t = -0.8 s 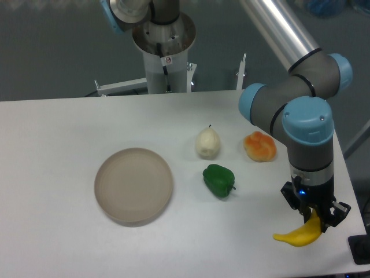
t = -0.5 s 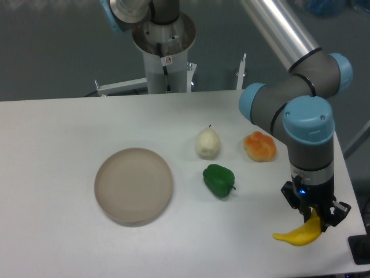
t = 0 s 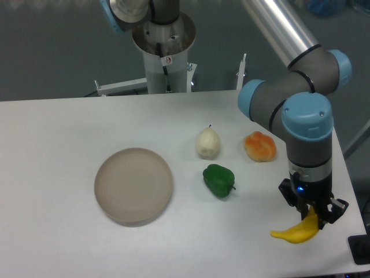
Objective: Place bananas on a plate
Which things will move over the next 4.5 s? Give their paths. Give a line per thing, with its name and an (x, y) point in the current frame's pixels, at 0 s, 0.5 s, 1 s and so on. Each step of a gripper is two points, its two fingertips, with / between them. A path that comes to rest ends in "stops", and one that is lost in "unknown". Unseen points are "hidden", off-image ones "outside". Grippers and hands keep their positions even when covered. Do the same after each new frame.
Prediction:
yellow banana: (309, 219) (240, 204) (171, 189) (149, 184) (141, 183) (140, 185) (141, 185) stops
gripper: (321, 226)/(307, 220) (255, 209)/(243, 205) (165, 188)/(155, 185) (154, 188)/(144, 184) (148, 191)/(139, 187) (148, 192)/(138, 188) (148, 193)/(138, 189) (155, 194)/(135, 186) (167, 194)/(138, 184) (225, 193)/(192, 184)

